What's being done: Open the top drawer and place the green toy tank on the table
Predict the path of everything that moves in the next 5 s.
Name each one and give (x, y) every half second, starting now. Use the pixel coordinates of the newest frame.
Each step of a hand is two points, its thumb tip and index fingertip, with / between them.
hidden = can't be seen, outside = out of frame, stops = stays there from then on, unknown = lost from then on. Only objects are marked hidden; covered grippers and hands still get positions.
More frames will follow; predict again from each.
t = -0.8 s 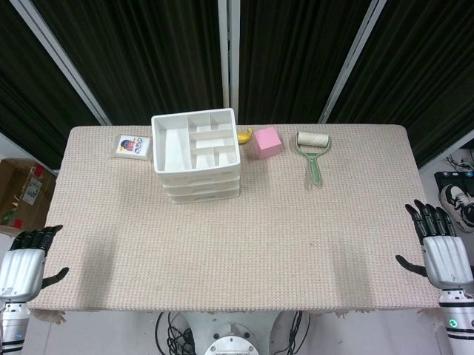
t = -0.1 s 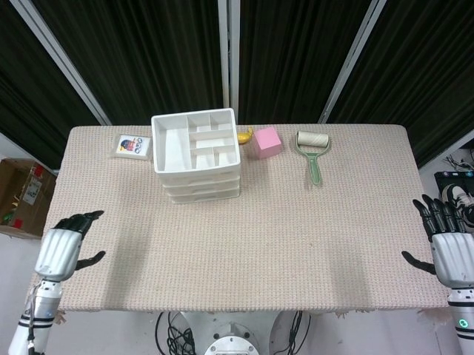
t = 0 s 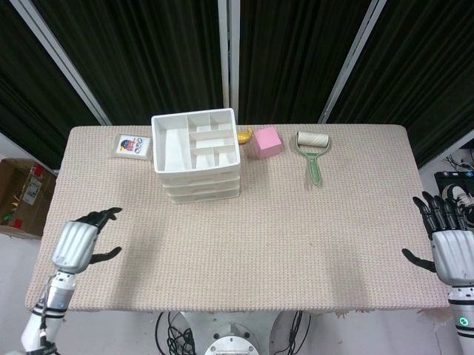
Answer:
clear plastic drawer: (198, 158) (198, 158) (198, 158) (198, 158) (198, 157) (199, 160) (199, 167) (199, 170) (199, 170) (199, 170) (200, 178)
left robot hand: (121, 248)/(121, 209) (199, 233)/(203, 202) (204, 218)/(203, 190) (210, 206)/(205, 180) (216, 202)/(213, 179) (215, 202)/(213, 181) (213, 210)/(212, 189) (209, 222)/(209, 197) (201, 228)/(201, 197) (194, 217)/(197, 186) (193, 223)/(197, 198)
right robot hand: (402, 250)/(413, 197) (401, 250)/(411, 197) (401, 251)/(412, 198) (402, 252)/(413, 200) (405, 254)/(417, 201) (405, 254)/(417, 202) (403, 254)/(414, 202) (404, 252)/(415, 200) (407, 250)/(419, 197) (410, 250)/(424, 197) (410, 251)/(424, 199)

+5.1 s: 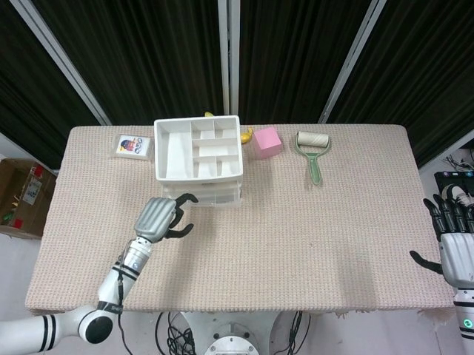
clear plastic drawer: (201, 180) (204, 190) (206, 200) (207, 205) stops
green toy tank: hidden (209, 188) (211, 196) (210, 200) (210, 200) (210, 200) (211, 200) (210, 200) (210, 205) (223, 242) (232, 267)
small yellow toy: hidden (234, 183) (236, 191) (235, 195) (235, 195) (235, 195) (235, 195) (234, 192) (231, 199) stops
left robot hand: (193, 225)/(197, 201) (196, 235)/(200, 211) (199, 246)/(203, 222) (199, 256)/(206, 226) (189, 258)/(197, 222) (199, 215)/(210, 193) (202, 213)/(216, 190) (204, 209)/(216, 189) (206, 212)/(215, 192) (224, 248)/(233, 233) (237, 271)/(249, 257)
right robot hand: (410, 251)/(424, 200) (409, 252)/(423, 200) (410, 252)/(424, 200) (410, 252)/(424, 200) (416, 251)/(432, 199) (418, 251)/(434, 198) (420, 253)/(437, 201) (420, 255)/(438, 203) (419, 255)/(437, 202) (418, 256)/(435, 204) (416, 257)/(434, 205)

